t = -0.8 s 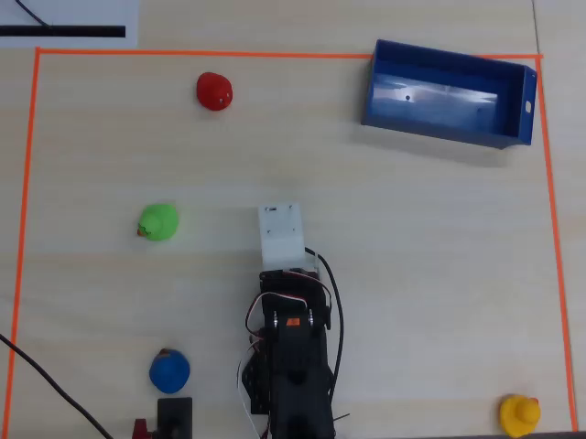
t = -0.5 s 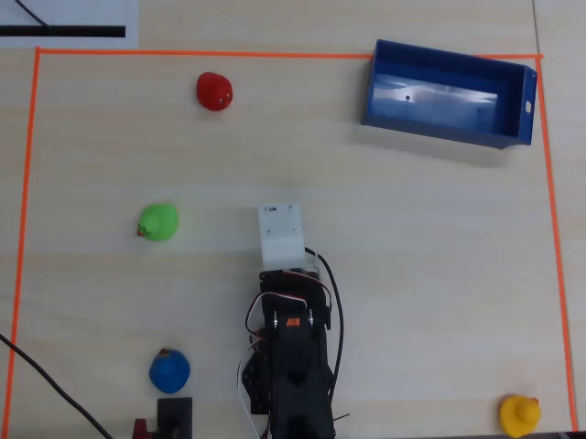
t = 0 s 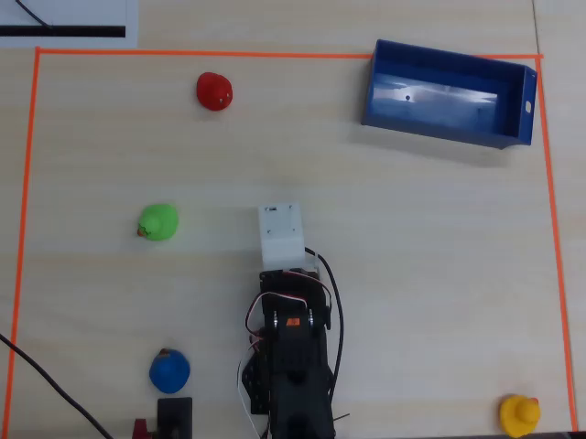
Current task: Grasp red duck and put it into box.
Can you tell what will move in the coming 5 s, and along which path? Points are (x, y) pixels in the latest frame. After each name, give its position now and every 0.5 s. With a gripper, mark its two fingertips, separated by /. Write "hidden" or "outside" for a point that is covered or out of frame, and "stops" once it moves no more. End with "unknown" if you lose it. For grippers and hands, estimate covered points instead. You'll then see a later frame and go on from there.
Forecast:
gripper: (288, 273)/(286, 274) (288, 273)/(286, 274) (288, 273)/(286, 274) (287, 274)/(285, 274) (287, 273)/(287, 273) (280, 214)/(263, 217) (260, 121)/(227, 121) (235, 85)/(191, 87) (242, 90)/(201, 90) (241, 83)/(233, 83) (267, 75)/(259, 75)

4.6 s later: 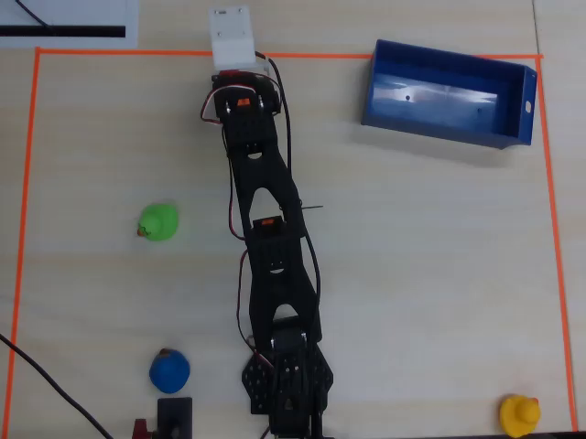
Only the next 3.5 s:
gripper: (242, 84)/(234, 84) (293, 55)/(285, 54) (417, 65)/(410, 61) (427, 79)/(421, 76) (430, 83)/(394, 59) (349, 79)/(349, 79) (283, 251)/(283, 251) (283, 273)/(283, 273)

